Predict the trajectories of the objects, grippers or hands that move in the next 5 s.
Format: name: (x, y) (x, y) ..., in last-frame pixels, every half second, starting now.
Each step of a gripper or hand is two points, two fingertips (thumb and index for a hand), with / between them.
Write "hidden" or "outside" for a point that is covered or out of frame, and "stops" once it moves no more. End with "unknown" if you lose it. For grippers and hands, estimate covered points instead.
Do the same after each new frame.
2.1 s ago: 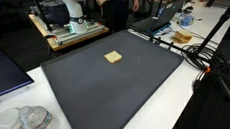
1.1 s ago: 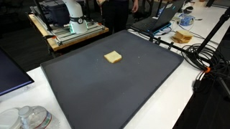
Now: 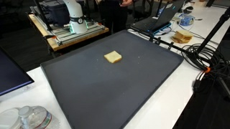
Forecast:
human hand on the right: (123, 3)/(120, 6) (120, 2)/(118, 4) (118, 1)/(116, 3) (117, 0)/(116, 1) (118, 2)/(118, 4) (124, 11)/(126, 14) (128, 12)/(129, 15) (129, 8)/(130, 11) (127, 7)/(129, 9) (130, 7)/(131, 9) (131, 8)/(132, 10)
gripper: outside outside outside outside outside outside outside outside outside (121, 16)/(123, 15) (120, 33)/(123, 33)

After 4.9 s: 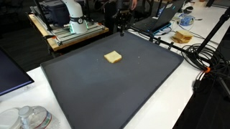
human hand on the right: (131, 8)/(132, 10) (131, 8)/(131, 10) outside outside (134, 6)/(134, 8) (134, 4)/(135, 6) outside outside outside (128, 8)/(128, 11) (127, 8)/(128, 10)
human hand on the left: outside (104, 1)/(103, 2) (105, 1)/(104, 3) (106, 1)/(104, 3) (112, 2)/(110, 4) (123, 2)/(121, 5) (115, 3)/(112, 6) (107, 5)/(105, 7) outside outside outside
gripper: (121, 32)/(124, 31) (118, 39)/(120, 39) (117, 42)/(120, 43) (121, 42)/(124, 42) (125, 43)/(127, 43) (126, 43)/(128, 43) (125, 44)/(128, 43) (121, 47)/(124, 46) (117, 50)/(120, 48) (112, 52)/(115, 49) (106, 52)/(108, 50)

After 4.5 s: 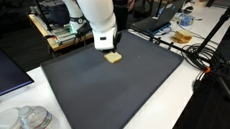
gripper: (112, 51)/(114, 49) (105, 52)/(108, 50) (101, 52)/(103, 49) (101, 51)/(103, 49) (100, 48)/(103, 46) (107, 41)/(109, 40) (110, 39)/(112, 38) (112, 38)/(114, 37) (112, 38)/(114, 37) (115, 40)/(117, 39) (116, 46)/(118, 45)

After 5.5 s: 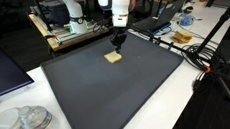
gripper: (117, 50)/(119, 49) (117, 54)/(119, 53) (118, 54)/(120, 53) (119, 54)/(121, 53) (118, 55)/(120, 54) (118, 56)/(120, 55) stops

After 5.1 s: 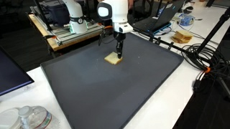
gripper: (120, 56)/(120, 55) (119, 56)/(120, 55) (118, 54)/(119, 53) (118, 52)/(119, 50) (118, 49)/(119, 47) (120, 44)/(122, 44) (124, 43)/(125, 43) (126, 46)/(127, 46) (127, 50)/(128, 49) (128, 51)/(129, 50) (128, 52)/(128, 51)

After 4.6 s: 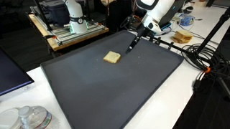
human hand on the right: outside outside (121, 1)/(120, 3) outside outside (126, 8)/(127, 10) (125, 8)/(125, 10) (124, 8)/(125, 11) (124, 8)/(125, 11) (126, 8)/(127, 11) (128, 8)/(128, 11)
human hand on the left: (109, 2)/(107, 4) (109, 2)/(107, 4) (109, 2)/(107, 4) outside outside outside outside (100, 2)/(99, 4) (100, 2)/(99, 4) outside outside
gripper: (128, 51)/(129, 50) (127, 52)/(128, 51) (125, 54)/(126, 52) (125, 57)/(126, 54) (120, 60)/(121, 58) (113, 57)/(114, 54) (107, 52)/(108, 49) (106, 47)/(107, 45) (105, 43)/(107, 41) (109, 40)/(111, 40) (111, 41)/(112, 40)

